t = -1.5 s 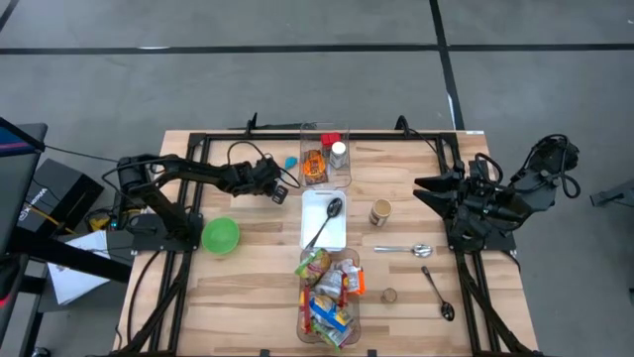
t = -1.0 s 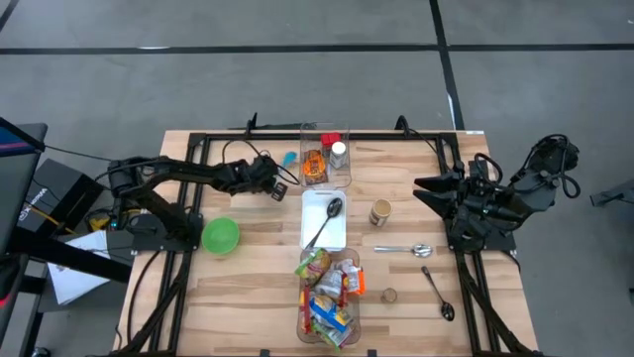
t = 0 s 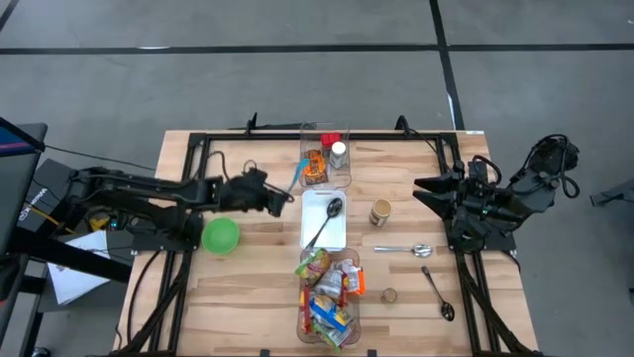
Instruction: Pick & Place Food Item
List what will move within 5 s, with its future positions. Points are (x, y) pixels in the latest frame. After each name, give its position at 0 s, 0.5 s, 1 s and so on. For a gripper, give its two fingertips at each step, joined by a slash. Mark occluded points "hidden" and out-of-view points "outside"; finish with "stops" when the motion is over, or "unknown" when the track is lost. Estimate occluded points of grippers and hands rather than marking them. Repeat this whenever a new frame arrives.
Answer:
blue plastic spoon: (295, 180) (306, 195) (317, 209) (323, 212) (323, 212) (323, 211) (323, 214) (324, 220) stops
robot's left gripper: (286, 195)/(287, 196) (301, 222)/(303, 223) (313, 229)/(315, 230) (314, 225)/(315, 225) (314, 227)/(315, 228) (314, 227)/(315, 228) (313, 225)/(317, 227) (315, 222)/(319, 224) (333, 224)/(335, 229) (333, 226)/(334, 231) (295, 210)/(295, 213)

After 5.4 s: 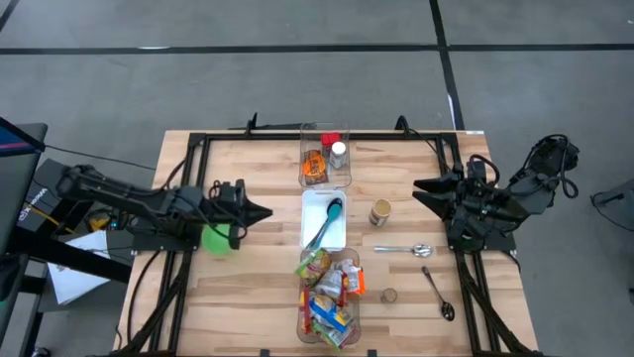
robot's left gripper: (273, 213)/(273, 213) (263, 219)/(263, 219) (259, 219)/(259, 219) (259, 221)/(259, 221) (257, 226)/(257, 226) (252, 221)/(252, 221) (249, 222)/(249, 222) (254, 227)/(254, 227) stops
robot's right gripper: (414, 192)/(415, 183) (415, 191)/(416, 182) (414, 188)/(416, 180) (414, 187)/(416, 179) (412, 188)/(414, 182) (412, 189)/(414, 182) (412, 189)/(414, 182) (412, 193)/(415, 187) (420, 219)/(420, 214) (426, 254)/(427, 246) (414, 297)/(417, 279)

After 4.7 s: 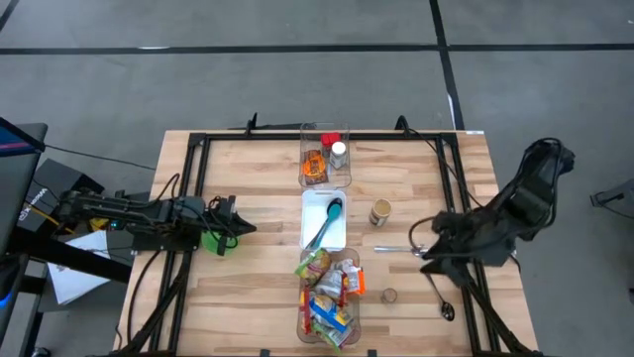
robot's right gripper: (422, 270)/(424, 259) (405, 308)/(407, 288) (397, 306)/(400, 285) (392, 307)/(392, 281) (390, 309)/(390, 285) (386, 309)/(387, 286) (387, 306)/(389, 283) (385, 308)/(388, 286) (387, 307)/(389, 290) (389, 306)/(390, 294) (389, 297)/(390, 286)

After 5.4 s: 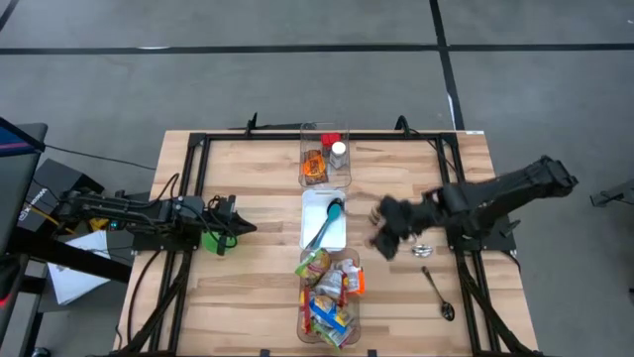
robot's right gripper: (372, 243)/(377, 235) (344, 178)/(350, 173) (331, 166)/(337, 160) (333, 167)/(339, 161) (331, 170)/(337, 164) stops

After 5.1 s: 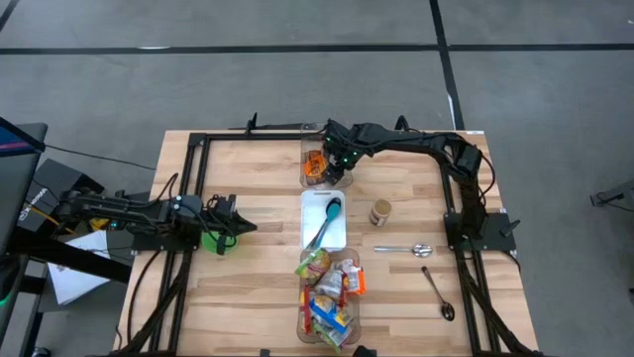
robot's right gripper: (330, 174)/(338, 166) (330, 176)/(338, 167) (328, 179)/(336, 171) (328, 181)/(336, 172) (327, 183)/(334, 174) (324, 185)/(330, 178) (325, 178)/(332, 172) (342, 163)/(348, 155) (372, 183)/(379, 169) (385, 210)/(394, 191) (384, 215)/(379, 192)

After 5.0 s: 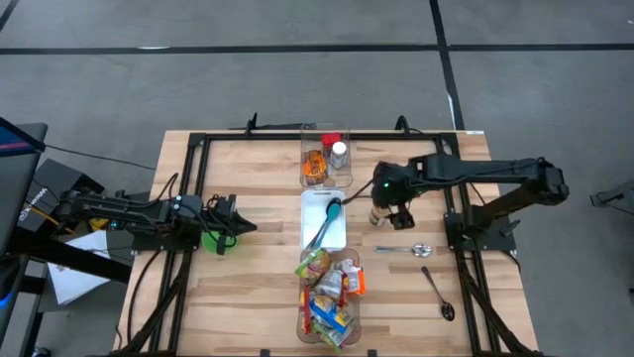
spice jar with tan lid: (380, 212) (380, 212) (380, 212) (379, 209) (380, 209) (378, 205) (362, 183) (345, 162) stops
robot's right gripper: (384, 215)/(379, 192) (383, 218)/(375, 197) (386, 220)/(379, 199) (379, 215)/(374, 196) (380, 212)/(377, 196) (377, 210)/(377, 194) (363, 195)/(364, 178) (343, 164)/(348, 148) (343, 157)/(350, 144) (338, 161)/(344, 147) (337, 162)/(343, 148)

